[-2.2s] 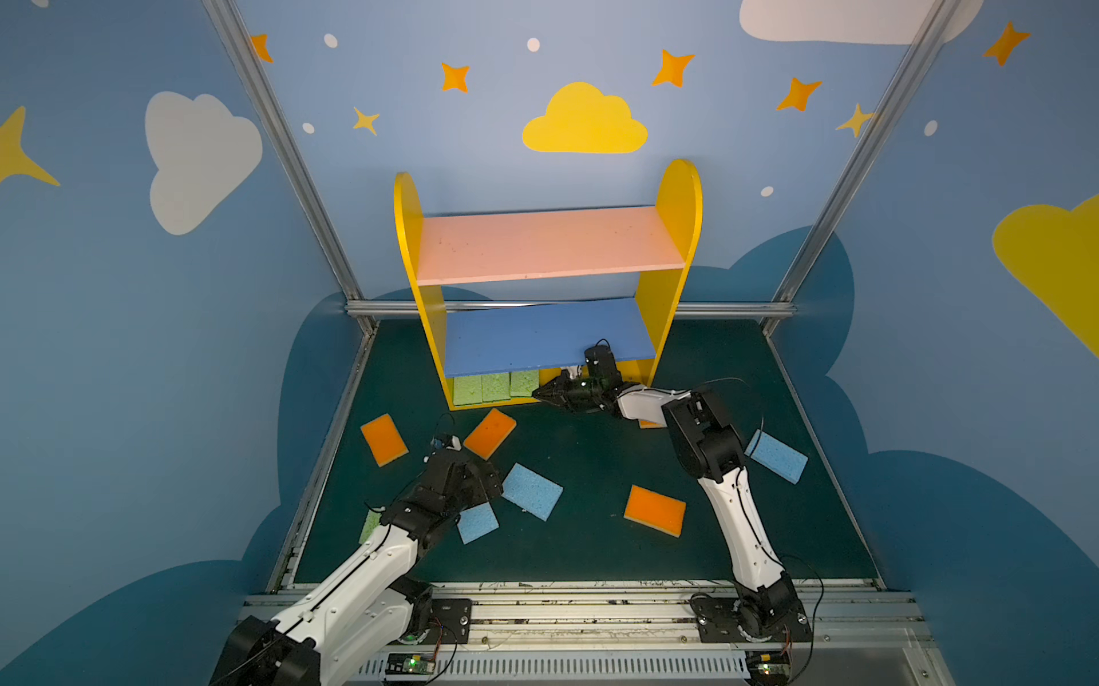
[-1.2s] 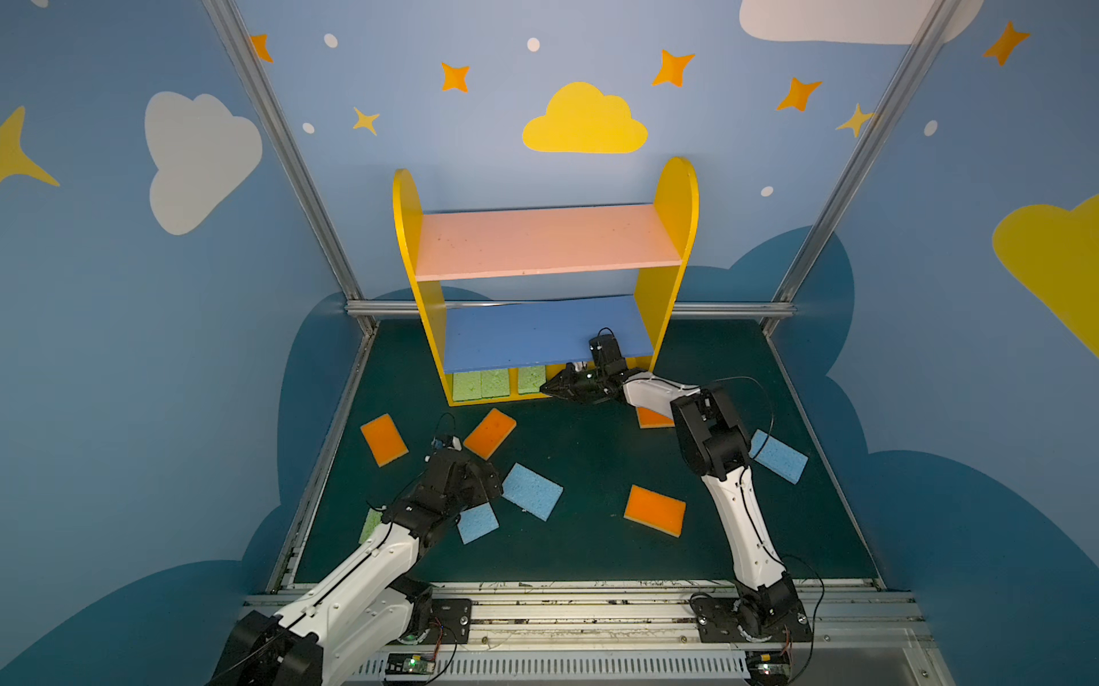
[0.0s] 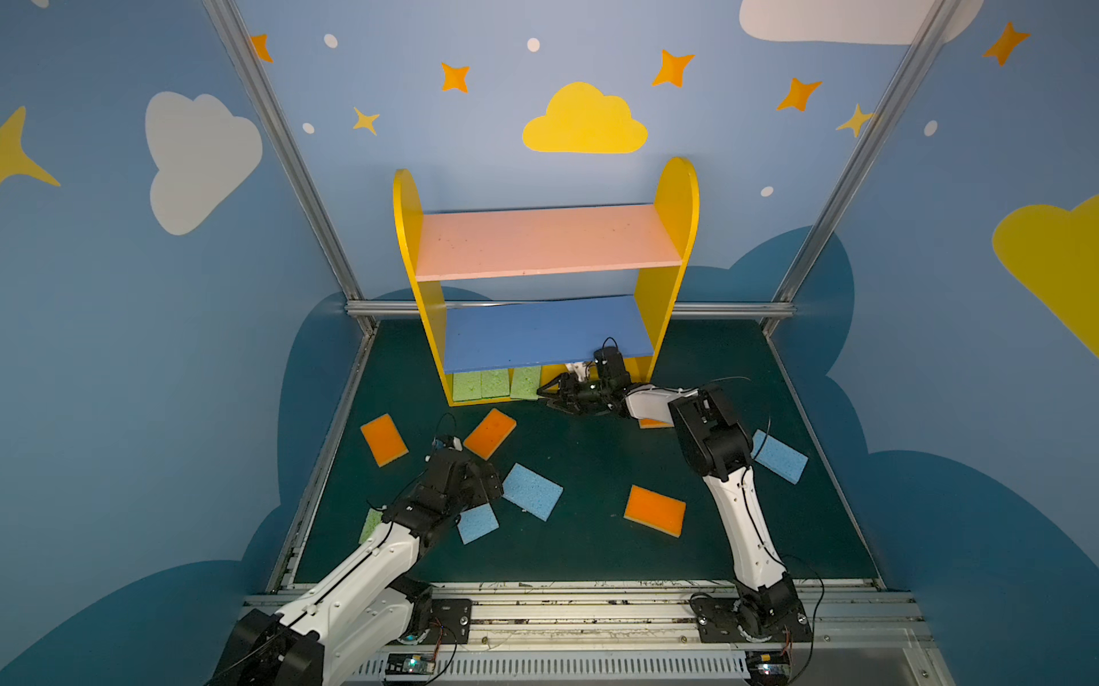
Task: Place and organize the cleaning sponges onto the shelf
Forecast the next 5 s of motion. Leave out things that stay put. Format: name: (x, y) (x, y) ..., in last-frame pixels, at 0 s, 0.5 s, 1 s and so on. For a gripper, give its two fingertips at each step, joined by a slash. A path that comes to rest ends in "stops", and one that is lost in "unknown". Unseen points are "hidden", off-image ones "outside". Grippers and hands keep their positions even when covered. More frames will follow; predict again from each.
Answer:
green sponge: (378, 527) (378, 527) (378, 527) (378, 527) (378, 527) (380, 527) (389, 528) (395, 528) (396, 528) (399, 523) (428, 498)
robot's left gripper: (462, 488)/(500, 474) (463, 487)/(501, 473) (463, 486)/(501, 472) (463, 486)/(501, 472) (463, 484)/(500, 470) (461, 485)/(499, 471) (439, 484)/(478, 463) (394, 511)/(427, 472) (401, 534)/(424, 491) (404, 530)/(418, 501) (428, 490)/(429, 489)
robot's right gripper: (540, 392)/(549, 403) (554, 396)/(554, 396) (546, 382)/(546, 382) (542, 378)/(542, 378) (536, 372)/(536, 372) (549, 375)/(549, 375) (570, 399)/(570, 399) (578, 410)/(585, 419) (586, 406)/(593, 415) (591, 406)/(597, 415) (597, 409)/(602, 417)

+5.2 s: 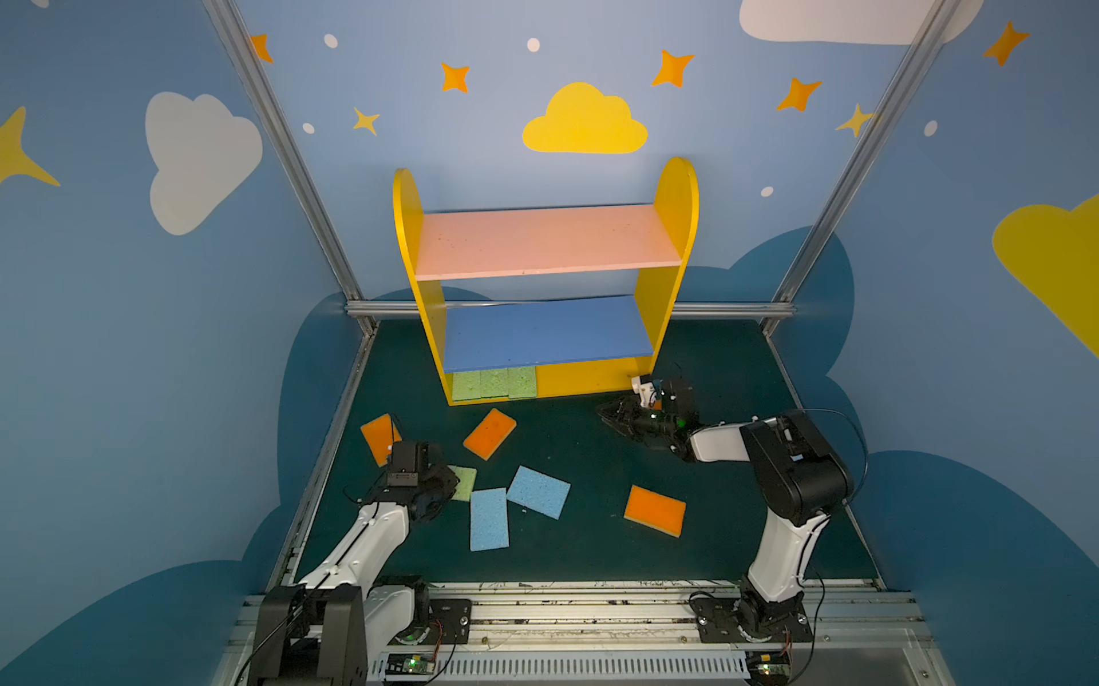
green sponge: (450, 482) (452, 482) (452, 482) (455, 477) (469, 459) (482, 441) (578, 424) (622, 441) stops
robot's left gripper: (453, 485)/(453, 484) (475, 462)/(492, 449) (446, 506)/(468, 479) (445, 500)/(460, 476) (451, 488)/(452, 485) (471, 453)/(471, 453) (570, 423)/(571, 423) (593, 442)/(618, 434) (570, 451)/(603, 445) (550, 459)/(585, 455) (536, 463)/(571, 458)
robot's right gripper: (596, 409)/(602, 418) (599, 410)/(604, 419) (598, 411)/(604, 420) (597, 418)/(602, 427) (596, 418)/(601, 428) (595, 407)/(603, 416) (643, 406)/(650, 417) (661, 427)/(669, 439) (639, 461)/(651, 472) (635, 456)/(646, 466) (635, 456)/(641, 462)

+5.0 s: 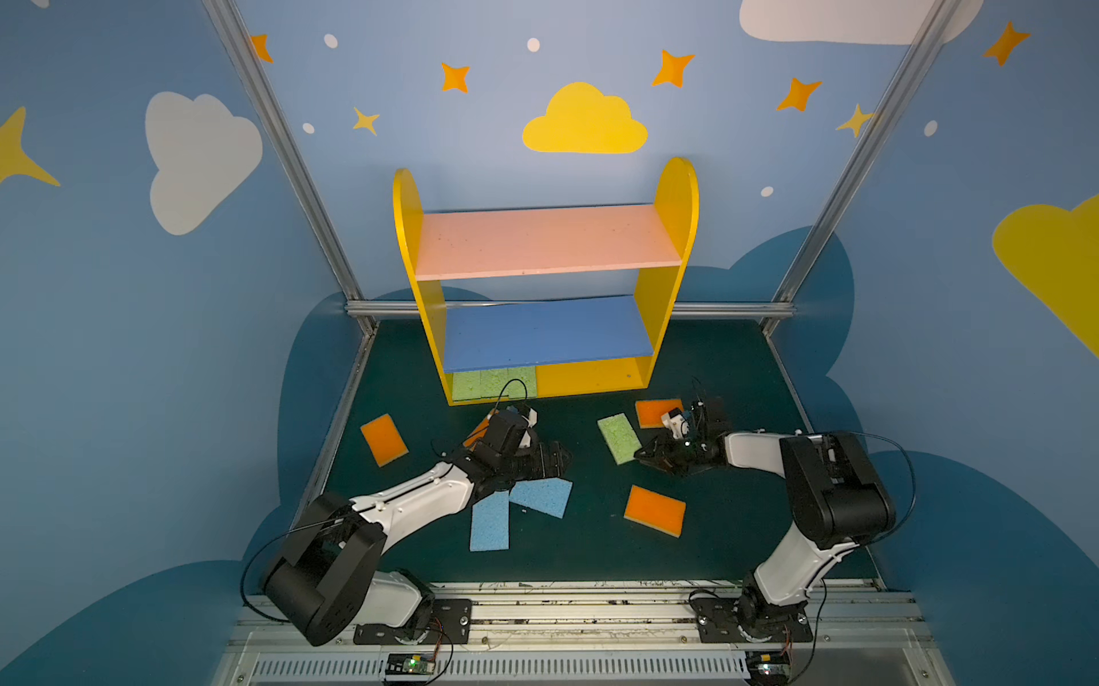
green sponge: (620, 439) (621, 439) (622, 436) (619, 434) (591, 431) (577, 419) (566, 404) (555, 389) (551, 380) stops
robot's left gripper: (536, 463)/(571, 458) (529, 462)/(564, 456) (519, 466)/(554, 459) (516, 473)/(550, 465) (507, 480)/(543, 471) (504, 487)/(539, 477) (494, 468)/(530, 459) (479, 457)/(516, 448) stops
robot's right gripper: (636, 456)/(641, 462) (646, 448)/(657, 459) (633, 446)/(639, 452) (632, 450)/(632, 450) (605, 447)/(605, 447) (589, 441)/(589, 441) (572, 412)/(572, 412) (567, 403)/(567, 403) (565, 385)/(565, 385) (562, 382)/(566, 387) (563, 384)/(571, 393)

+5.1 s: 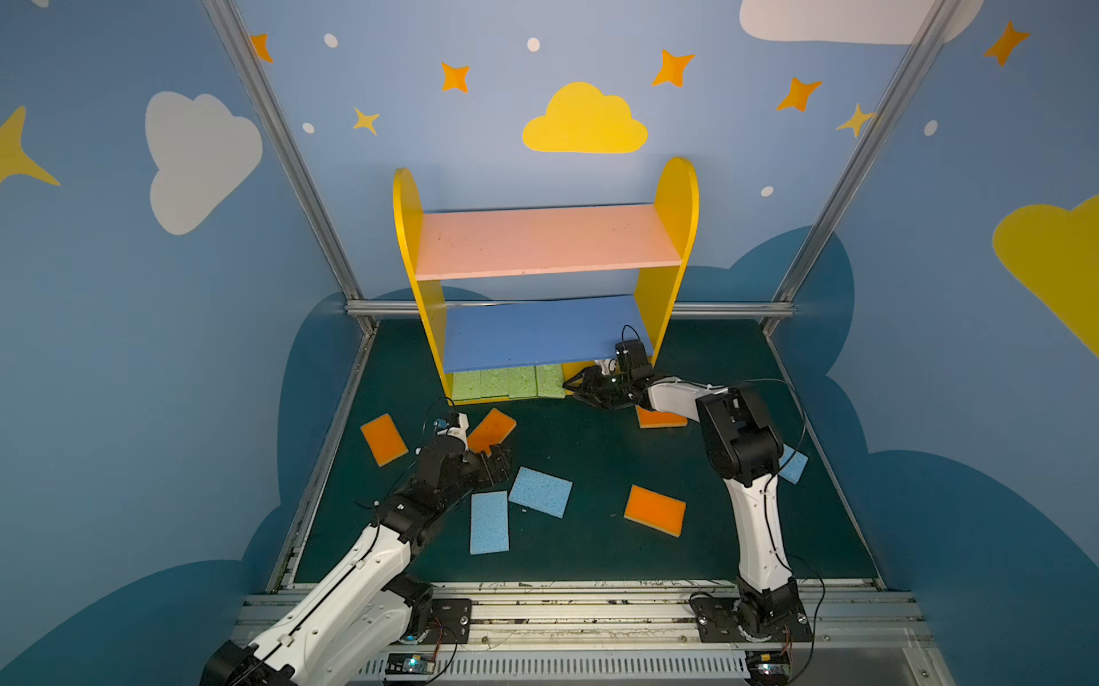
robot's left gripper: (474, 459)/(512, 449) (473, 462)/(510, 452) (473, 466)/(510, 456) (473, 464)/(510, 455) (472, 467)/(509, 458) (470, 469)/(507, 460) (469, 470)/(506, 461) (468, 470)/(506, 461) (471, 471)/(508, 463) (492, 499)/(501, 497) (512, 516)/(513, 516)
robot's right gripper: (565, 385)/(574, 395) (568, 397)/(568, 397) (545, 384)/(545, 384) (542, 381)/(542, 381) (548, 387)/(548, 387) (555, 403)/(556, 403) (550, 401)/(550, 401) (548, 394)/(548, 394) (553, 407)/(554, 407) (564, 415)/(567, 418) (575, 447)/(579, 450)

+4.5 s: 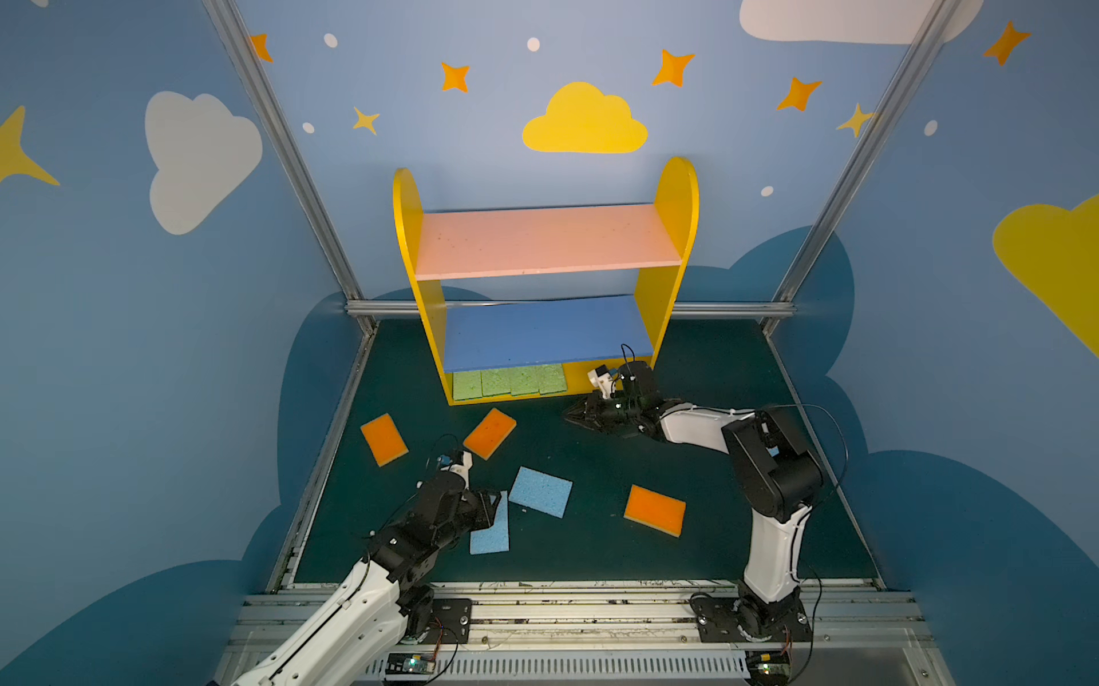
blue sponge: (541, 492) (541, 492) (543, 490) (550, 483) (556, 477) (555, 477) (552, 462) (537, 405) (519, 360) (487, 349) (464, 331)
robot's left gripper: (492, 499)/(501, 497) (512, 516)/(513, 516) (521, 512)/(522, 512) (523, 486)/(524, 486) (534, 478)/(535, 478) (537, 477)/(537, 476) (506, 467)/(543, 460) (474, 485)/(513, 477) (469, 498)/(507, 489) stops
robot's right gripper: (564, 415)/(567, 418) (575, 447)/(579, 450) (574, 451)/(579, 455) (574, 459)/(578, 464) (572, 474)/(582, 482) (576, 487)/(579, 489) (576, 472)/(576, 472) (560, 414)/(560, 414) (537, 370)/(537, 370) (505, 354)/(505, 354) (478, 341)/(478, 341)

